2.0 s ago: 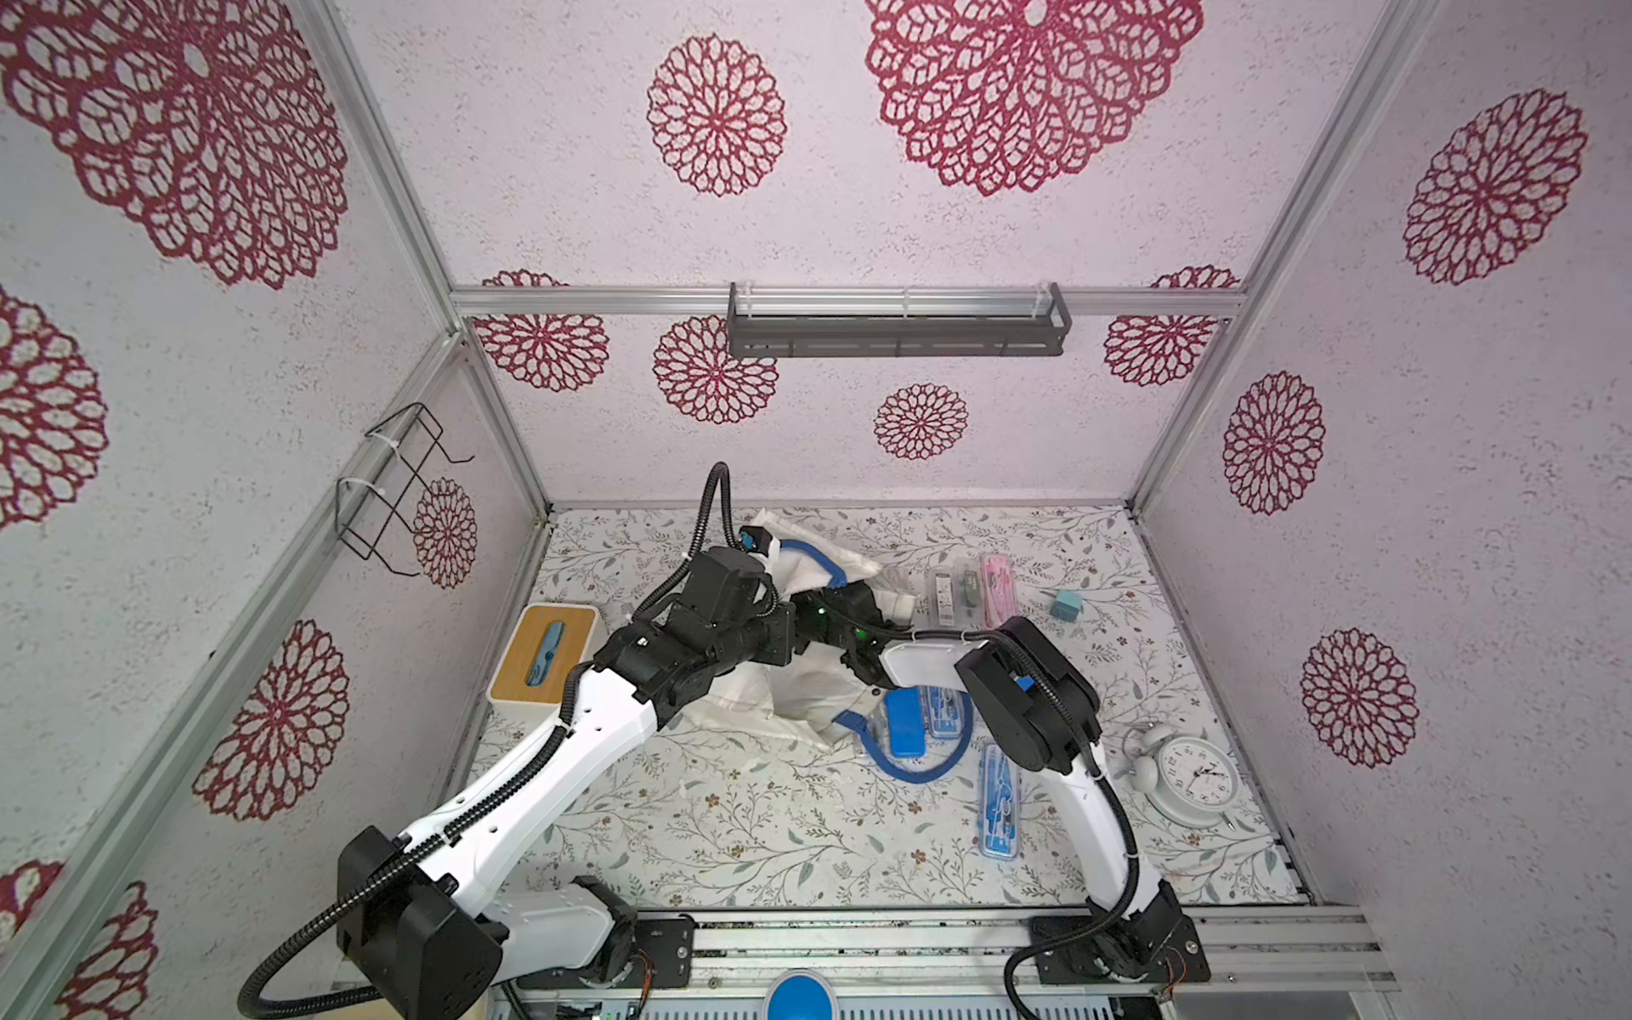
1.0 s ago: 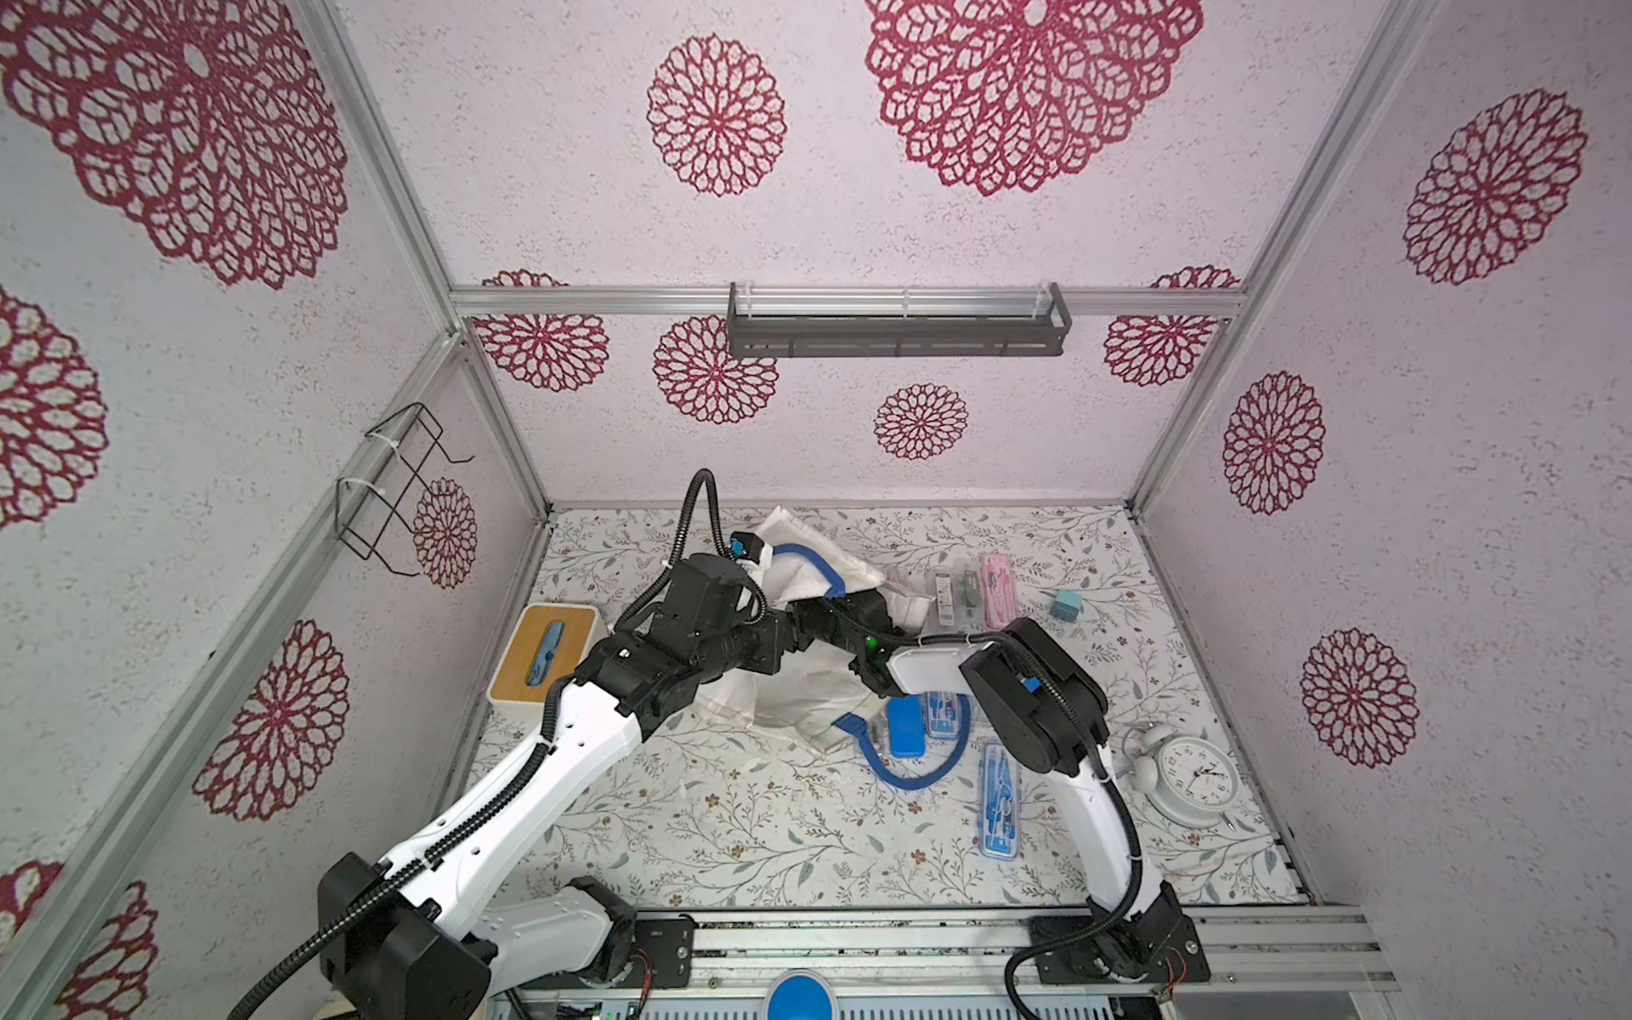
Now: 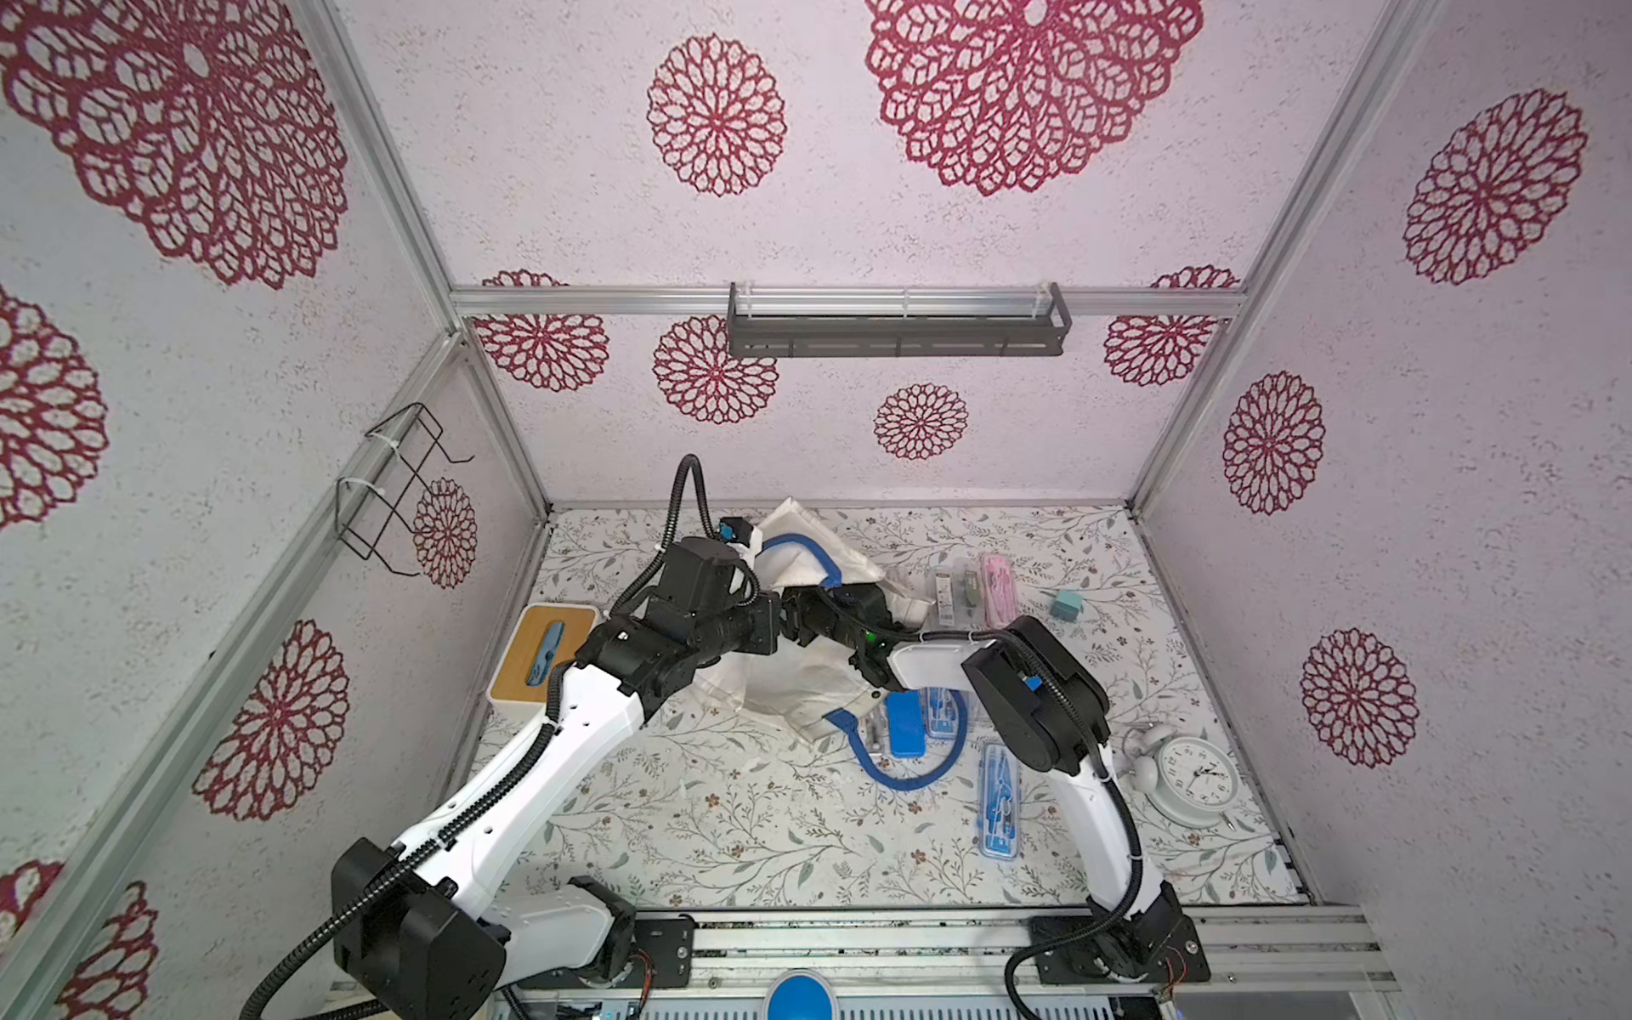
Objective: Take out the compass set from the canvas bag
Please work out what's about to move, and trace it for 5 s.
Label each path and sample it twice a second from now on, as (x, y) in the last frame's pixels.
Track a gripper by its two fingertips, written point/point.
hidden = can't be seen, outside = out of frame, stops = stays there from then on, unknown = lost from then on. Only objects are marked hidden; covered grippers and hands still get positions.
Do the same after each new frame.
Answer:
robot's right gripper: (763, 575)/(766, 599) (762, 570)/(765, 605) (749, 568)/(751, 595) (763, 572)/(764, 605) (784, 596)/(785, 630) (774, 609)/(781, 639) (786, 634)/(803, 663) (796, 646)/(821, 679) (788, 641)/(801, 660) (779, 623)/(797, 651) (778, 622)/(786, 638)

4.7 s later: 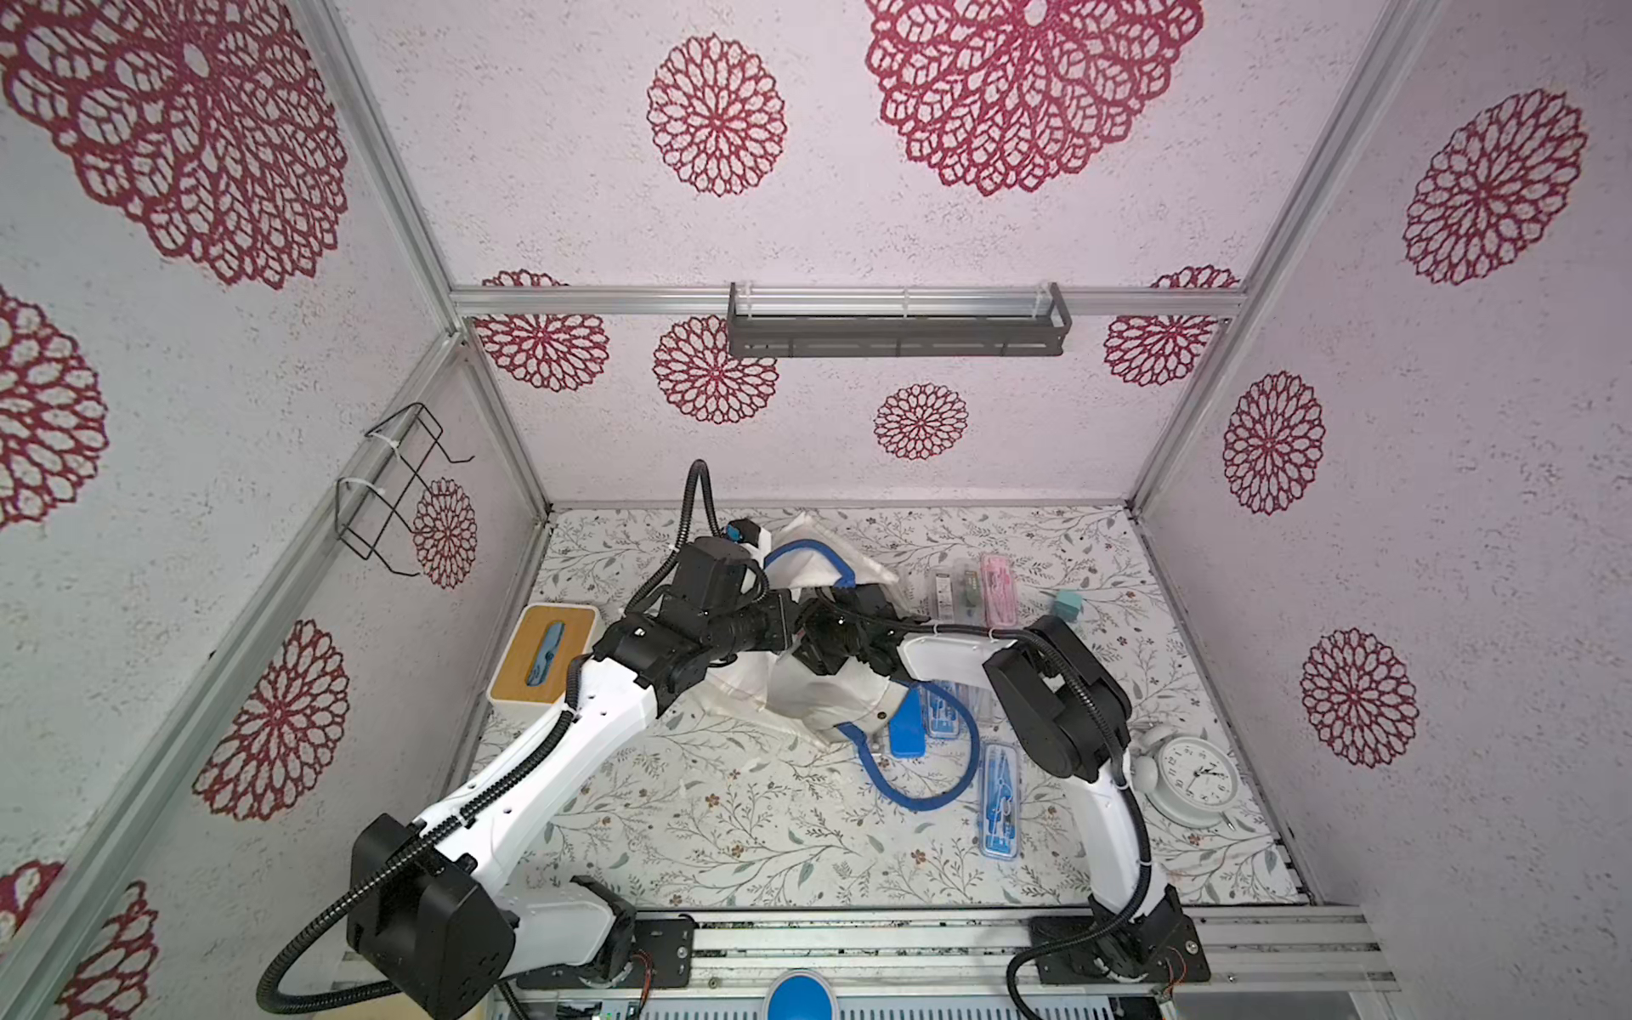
white canvas bag with blue handles: (793, 632) (793, 631) (790, 630) (770, 627) (735, 621) (701, 615) (722, 620) (757, 629) stops
clear compass case with red and white label: hidden hidden hidden hidden hidden (910, 586) (926, 706) (945, 804) stops
robot's left gripper: (796, 611)/(799, 611) (800, 614)/(802, 614) (797, 614)/(799, 614) (758, 583)/(761, 582) (718, 577)/(721, 576) (658, 596)/(661, 595) (686, 595)/(689, 594) (712, 590)/(715, 590) stops
robot's right gripper: (778, 621)/(794, 649) (778, 610)/(784, 624) (781, 612)/(784, 620) (772, 604)/(775, 612) (785, 577)/(789, 585) (882, 571)/(886, 577) (917, 793)/(926, 796) (929, 827)/(938, 831) (927, 818)/(954, 829) (938, 805)/(967, 818) (924, 766)/(951, 779)

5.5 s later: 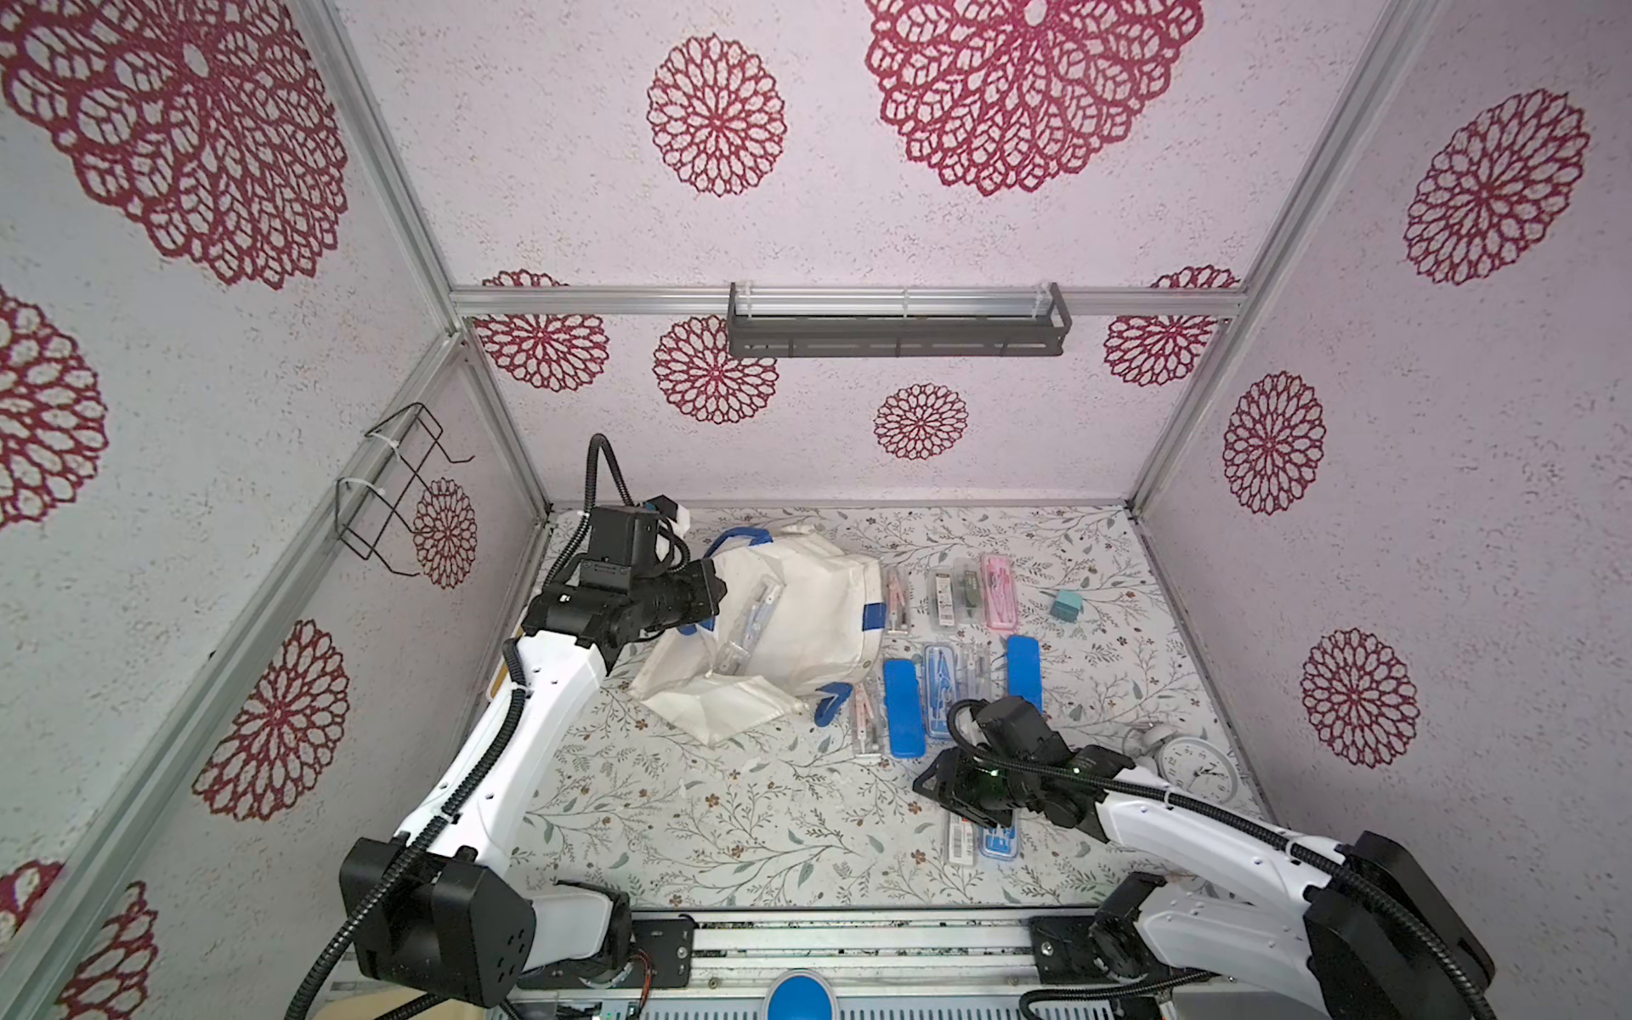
clear case with grey compass: (752, 620) (768, 629) (766, 636) (763, 643) (765, 648) hidden hidden hidden (795, 629) (860, 656) (908, 770)
robot's left gripper: (723, 589)/(726, 589) (744, 589)/(747, 589) (765, 589)/(767, 588) (770, 589)/(773, 588) (774, 602)/(776, 602) (788, 614)/(790, 614) (786, 615)/(788, 614) (773, 599)/(776, 598) (755, 588)/(757, 588) (734, 584)/(737, 584) (730, 579)/(732, 578)
robot's right gripper: (914, 789)/(939, 804) (893, 726)/(911, 736) (792, 669)/(808, 676) (766, 664)/(788, 679) (761, 622)/(785, 655) (755, 598)/(768, 627) (753, 597)/(762, 618) (751, 610)/(761, 631) (778, 625)/(793, 643) (852, 637)/(874, 645) (905, 818)/(933, 820)

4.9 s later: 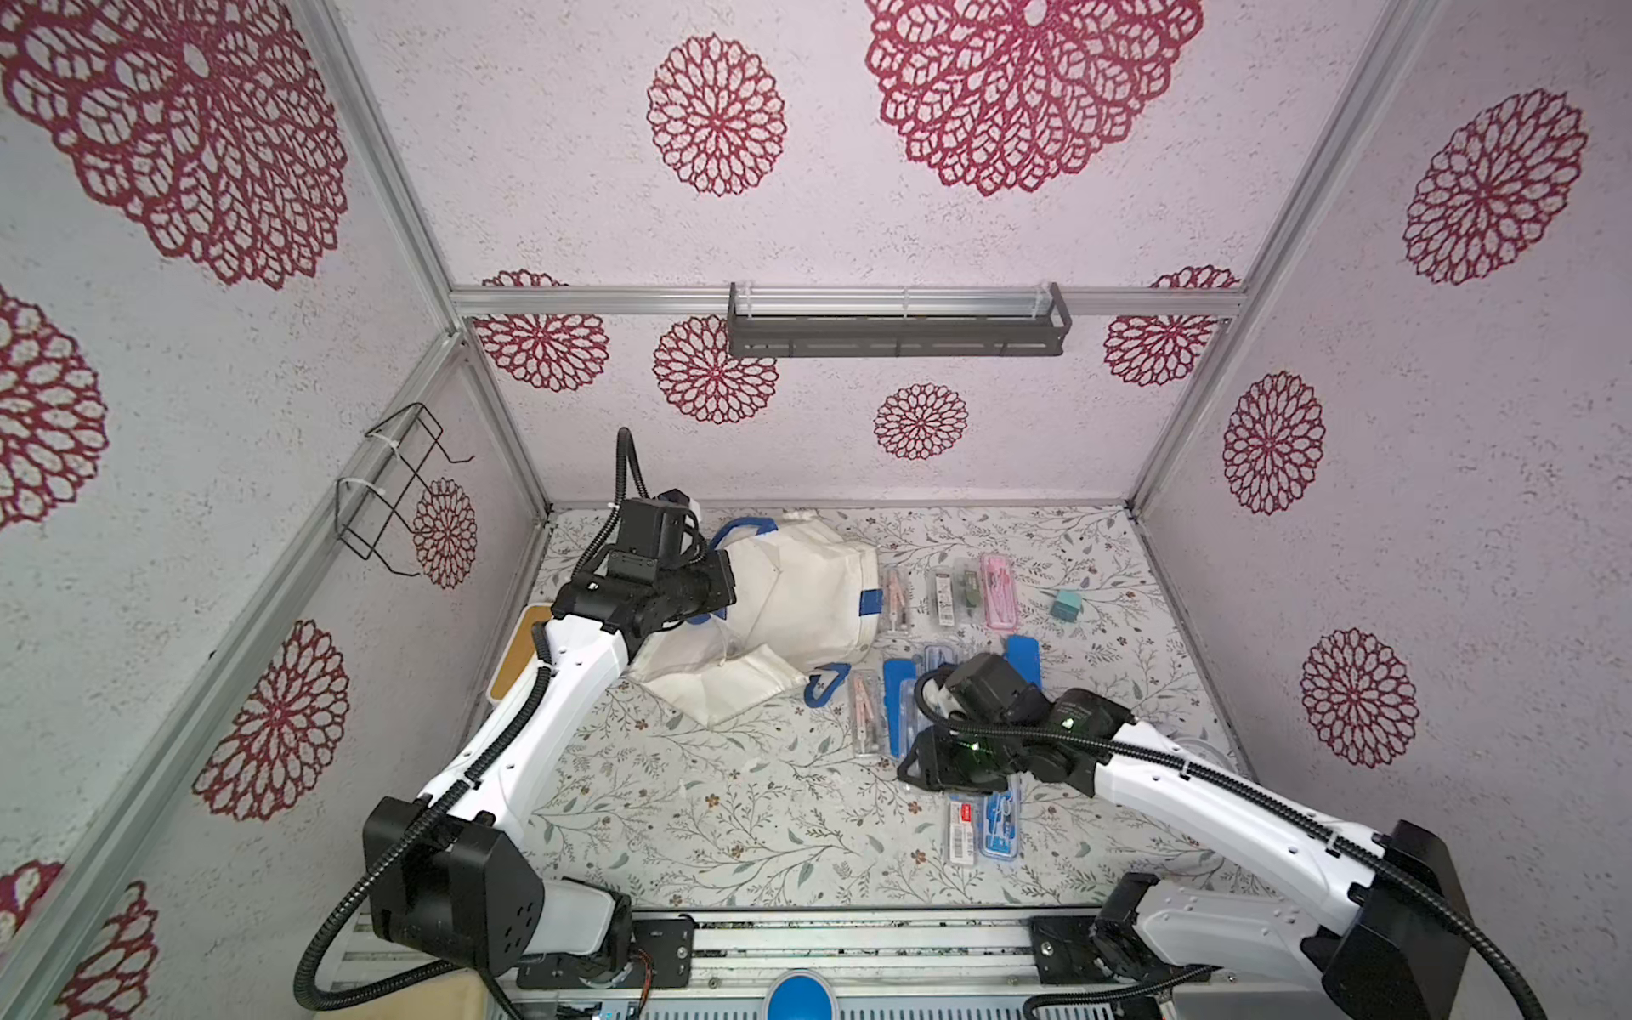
white canvas bag with blue handles: (760, 615) (760, 615) (766, 619) (780, 628) (801, 645) (790, 644) (786, 645) (793, 645) stops
clear case with grey compass: (910, 757) (903, 807) (902, 828) stops
robot's left gripper: (729, 580)/(731, 579) (731, 580)/(734, 580) (735, 581)/(738, 580) (755, 581)/(757, 581) (773, 580)/(776, 580) (780, 583)/(783, 583) (787, 598)/(790, 598) stops
robot's right gripper: (900, 777)/(927, 780) (888, 848)/(916, 852) (882, 859)/(928, 868) (850, 731)/(879, 733) (777, 673)/(806, 676) (777, 632)/(807, 656) (756, 642)/(779, 672) (781, 654)/(803, 684) (749, 637)/(771, 672) (750, 625)/(758, 648) (763, 616)/(770, 637)

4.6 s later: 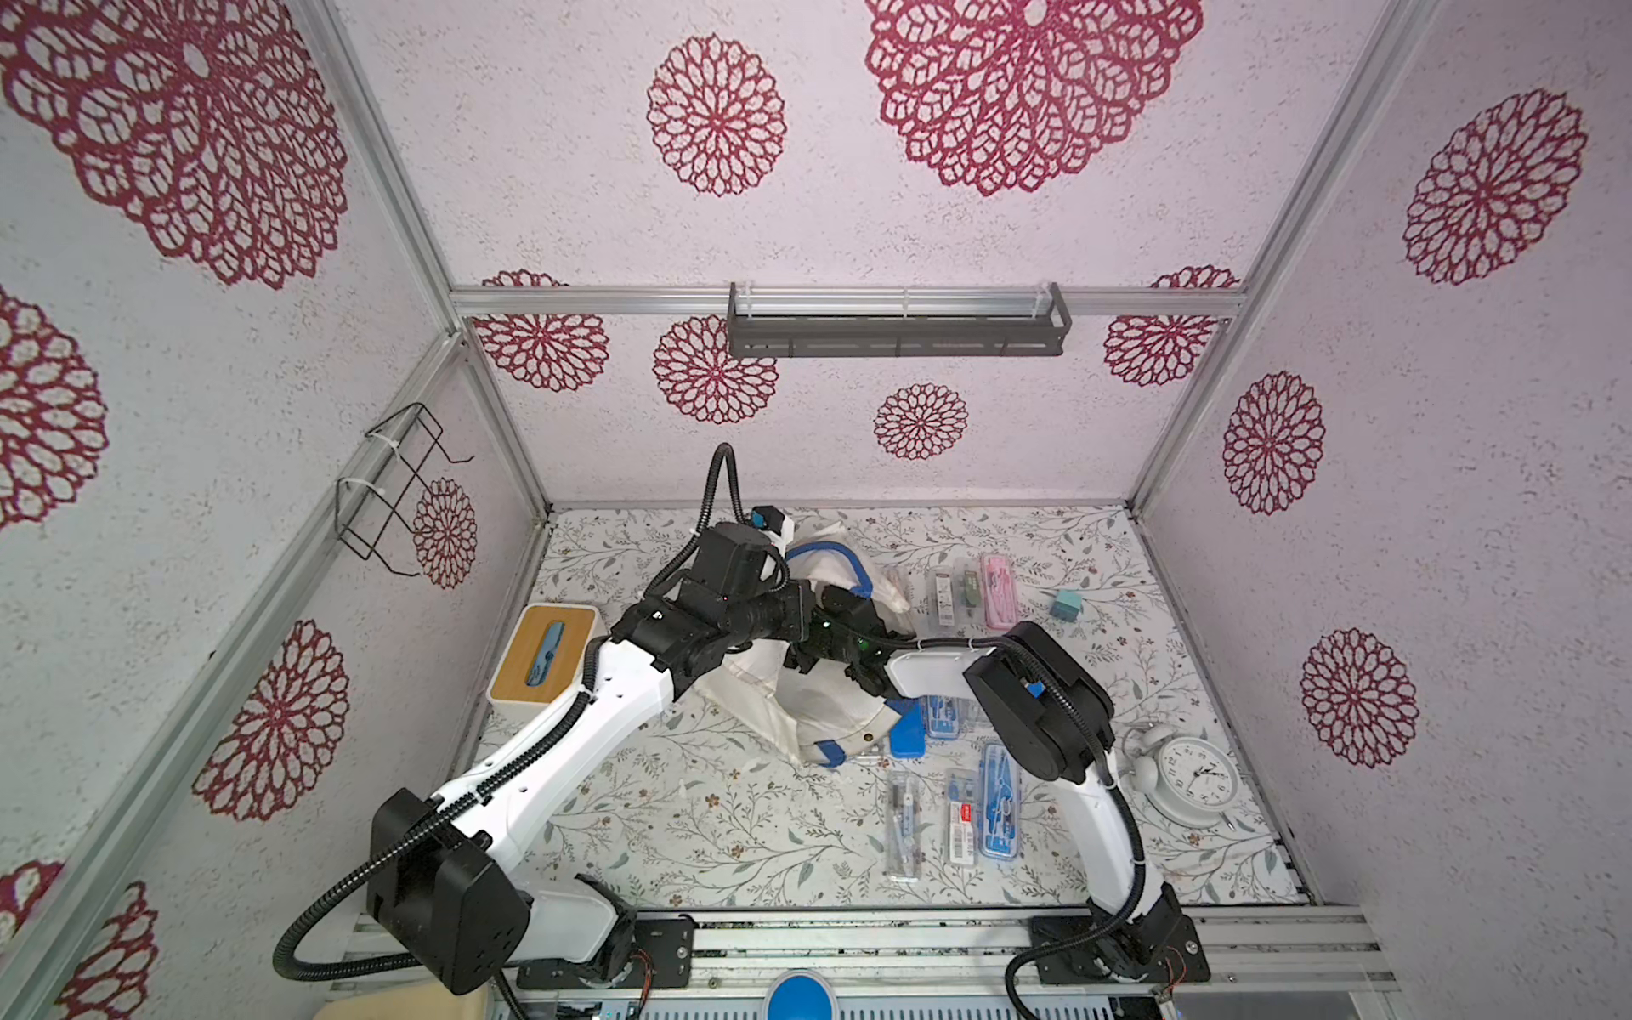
white canvas bag with blue handles: (806, 643) (799, 644) (793, 644) (780, 640) (748, 617) (738, 603) (718, 593) stops
clear case with blue compass: hidden hidden hidden (765, 647) (771, 603) (835, 596) (838, 730) (835, 808) (836, 831) stops
robot's left gripper: (812, 600)/(815, 600) (798, 592)/(800, 592) (810, 597)/(813, 597) (773, 578)/(776, 577) (725, 564)/(727, 563) (672, 577)/(673, 576) (650, 580)/(652, 578) (654, 581)/(655, 579) (657, 586)/(658, 584) stops
robot's right gripper: (752, 615)/(760, 635) (763, 616)/(772, 639) (758, 607)/(766, 630) (763, 617)/(773, 639) (770, 568)/(788, 586) (856, 532)/(878, 548) (842, 693)/(868, 702) (816, 781)/(843, 786) (809, 772)/(852, 781) (822, 571)/(860, 593) (793, 566)/(801, 571)

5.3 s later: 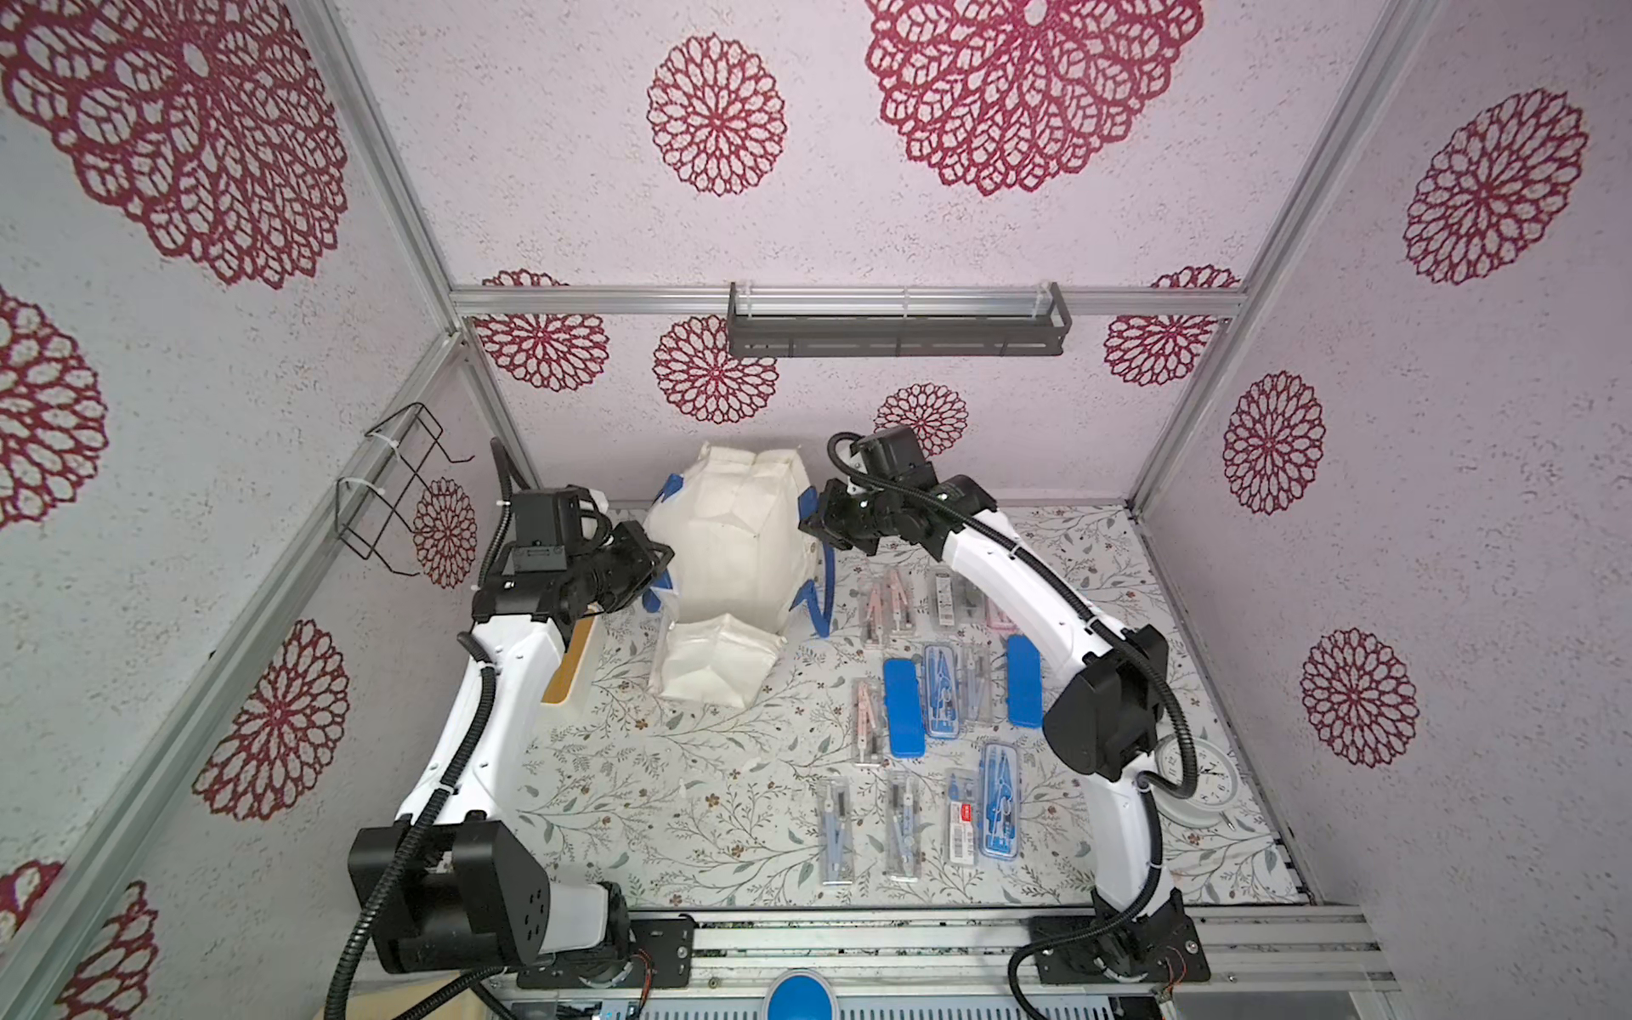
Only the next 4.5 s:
white canvas bag with blue handles: (732, 574) (775, 571) (768, 594) (756, 596) stops
robot's left gripper: (670, 555)/(672, 553) (718, 568)/(720, 566) (702, 583)/(732, 560) (607, 539)/(672, 515) (550, 607)/(625, 587) (510, 718)/(578, 684) (535, 688)/(598, 660) (550, 655)/(610, 632) stops
robot's right gripper: (801, 525)/(804, 527) (832, 510)/(836, 513) (834, 532)/(871, 555) (931, 489)/(995, 508) (1071, 557)/(1140, 583) (1085, 653)/(1151, 677) (1057, 658)/(1122, 670) stops

